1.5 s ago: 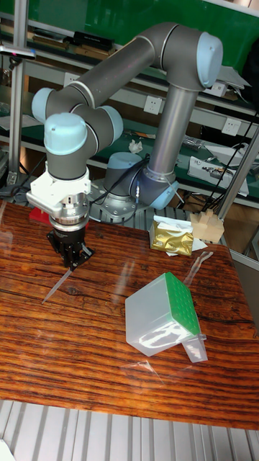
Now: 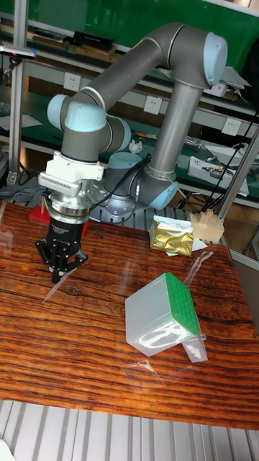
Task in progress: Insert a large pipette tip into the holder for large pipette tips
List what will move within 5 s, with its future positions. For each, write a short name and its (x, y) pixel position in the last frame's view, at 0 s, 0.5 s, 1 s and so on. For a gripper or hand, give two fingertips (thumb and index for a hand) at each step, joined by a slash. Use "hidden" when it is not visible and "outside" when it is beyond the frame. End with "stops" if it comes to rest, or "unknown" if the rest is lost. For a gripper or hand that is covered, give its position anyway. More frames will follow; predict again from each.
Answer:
black two-finger gripper: (54, 282)/(57, 283) (57, 279)/(60, 280) (61, 276)/(64, 277) (61, 274)/(64, 275) (56, 273)/(59, 274) (51, 272)/(54, 273) (51, 270)/(54, 271) (52, 266)/(55, 268) (54, 260)/(57, 262) (57, 256)/(59, 257) (60, 260)/(63, 261)

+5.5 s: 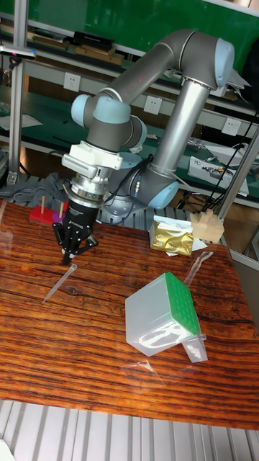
black two-finger gripper: (64, 263)/(67, 265) (65, 263)/(68, 264) (66, 263)/(69, 264) (67, 264)/(70, 266) (68, 264)/(71, 266) (67, 264)/(71, 266) (64, 265)/(71, 269) (63, 266)/(71, 270) (63, 266)/(71, 270) (63, 266)/(71, 271) (66, 267)/(75, 272)

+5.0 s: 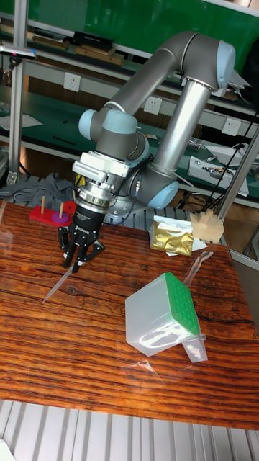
large translucent pipette tip: (60, 283) (60, 283) (60, 283) (60, 283) (57, 282) (56, 281) (56, 277) (56, 274) (60, 271) (65, 268) (67, 266)
clear pipette tip holder with green rack: (162, 316) (162, 316) (162, 316) (162, 316) (162, 316) (162, 316) (162, 316) (162, 316) (158, 315) (152, 315) (151, 314)
black two-finger gripper: (66, 267)/(75, 272) (66, 267)/(74, 272) (65, 267)/(74, 272) (65, 268)/(73, 272) (65, 269)/(71, 272) (65, 269)/(70, 271) (66, 265)/(71, 267) (66, 260)/(71, 263) (69, 256)/(74, 258) (74, 253)/(79, 254) (75, 250)/(80, 252)
human hand: outside outside outside outside outside outside outside (203, 342)/(202, 364) (200, 335)/(201, 357) (195, 325)/(199, 346) outside

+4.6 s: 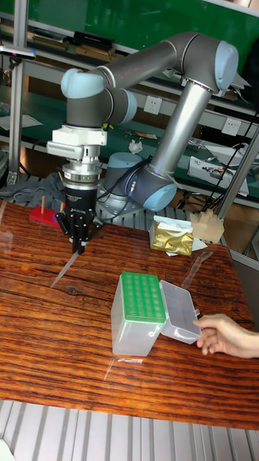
large translucent pipette tip: (66, 267) (67, 266) (67, 264) (67, 262) (66, 265) (64, 267) (62, 271) (61, 274) (63, 274) (67, 268) (69, 268)
black two-finger gripper: (75, 252)/(81, 254) (75, 250)/(80, 252) (74, 248)/(79, 250) (74, 245)/(79, 248) (72, 248)/(77, 250) (70, 251)/(75, 253) (68, 255)/(74, 257) (67, 258)/(73, 260) (69, 257)/(76, 259) (73, 250)/(80, 252) (74, 250)/(81, 252)

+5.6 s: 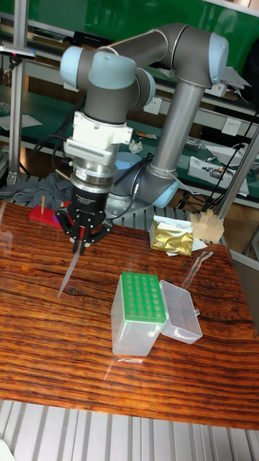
large translucent pipette tip: (70, 271) (75, 276) (81, 281) (87, 286) (91, 289) (95, 284) (98, 273) (114, 264) (129, 256) (145, 247) (145, 256)
black two-finger gripper: (75, 252)/(82, 254) (79, 257)/(86, 258) (82, 261)/(89, 262) (89, 266)/(97, 267) (93, 270)/(101, 270) (96, 264)/(104, 265) (99, 253)/(107, 253) (115, 243)/(123, 243) (131, 234)/(138, 233) (146, 224)/(154, 224) (153, 232)/(161, 231)

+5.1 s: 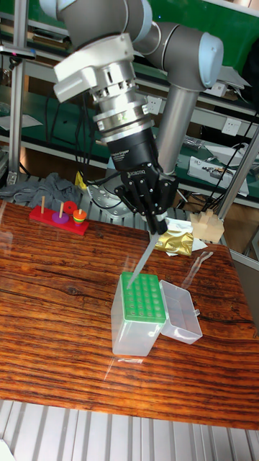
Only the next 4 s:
large translucent pipette tip: (144, 258) (159, 252) (174, 247) (180, 242) (180, 236) (180, 230) (179, 228) (177, 226) (176, 225)
black two-finger gripper: (154, 234)/(162, 233) (167, 227)/(175, 226) (180, 221)/(188, 219) (184, 217)/(193, 215) (183, 211)/(190, 209) (182, 205)/(188, 204) (180, 203)/(187, 202) (178, 202)/(185, 200) (177, 201)/(183, 200)

